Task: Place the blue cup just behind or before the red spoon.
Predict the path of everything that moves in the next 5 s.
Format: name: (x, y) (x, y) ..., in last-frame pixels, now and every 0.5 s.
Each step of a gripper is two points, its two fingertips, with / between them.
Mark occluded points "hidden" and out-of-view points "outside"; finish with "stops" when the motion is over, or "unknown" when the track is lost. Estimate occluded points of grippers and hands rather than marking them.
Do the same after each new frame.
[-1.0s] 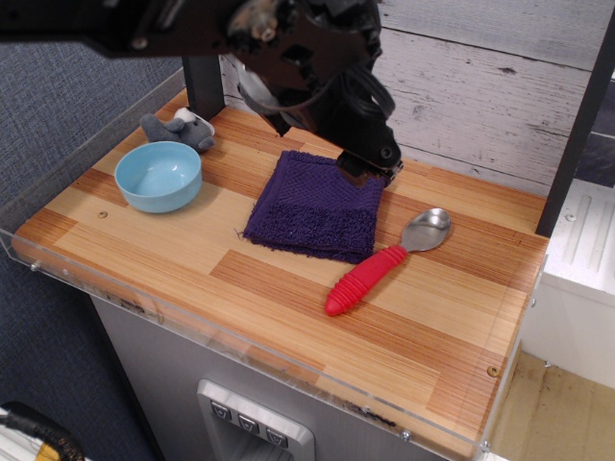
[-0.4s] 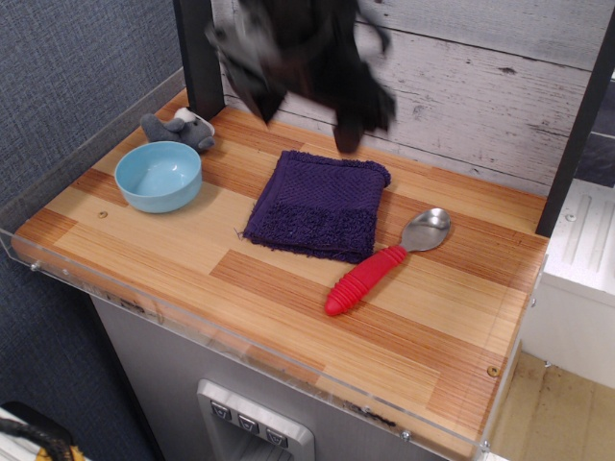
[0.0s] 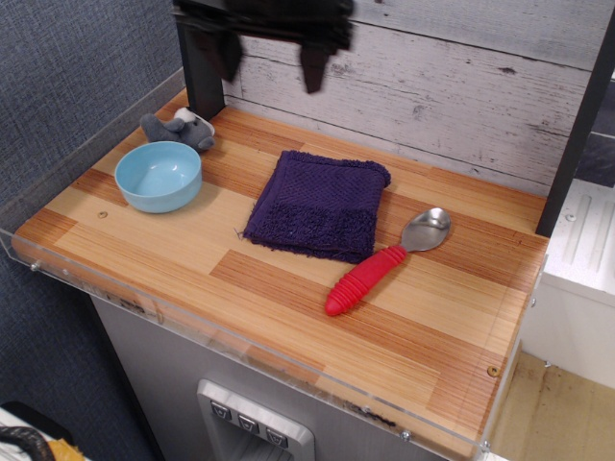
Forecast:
light blue bowl: (159, 177) (159, 177) (159, 177) (159, 177) (159, 177) (147, 181) (135, 184) (130, 160) (148, 77) (230, 116) (308, 170)
black robot gripper: (230, 82)/(312, 93) (171, 68)/(249, 64) (156, 92)/(228, 86) (151, 125)/(217, 121) (147, 159)/(209, 158) (153, 175)/(195, 176) (160, 191)/(182, 195) (159, 161)/(178, 165) (181, 77)/(199, 78) (264, 120)/(283, 125) (340, 181)/(363, 189)

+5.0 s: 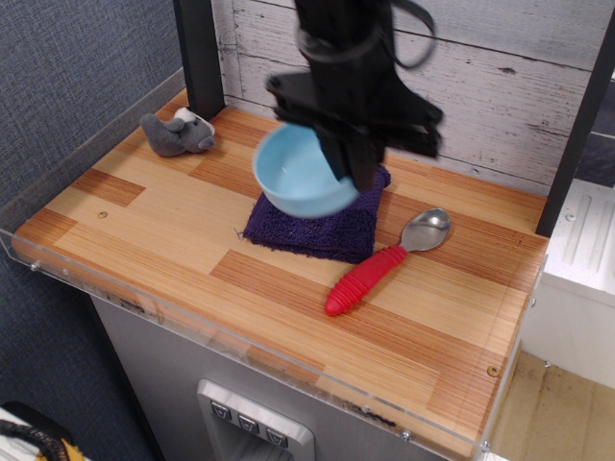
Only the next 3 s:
light blue bowl: (308, 170) (336, 247) (363, 325) (361, 329) stops
black robot gripper: (340, 181)/(363, 189) (366, 267)/(388, 277) (392, 352)/(412, 364) (382, 351)/(413, 364) (356, 327)/(430, 366) (334, 180)/(418, 205) (278, 93)/(363, 110)

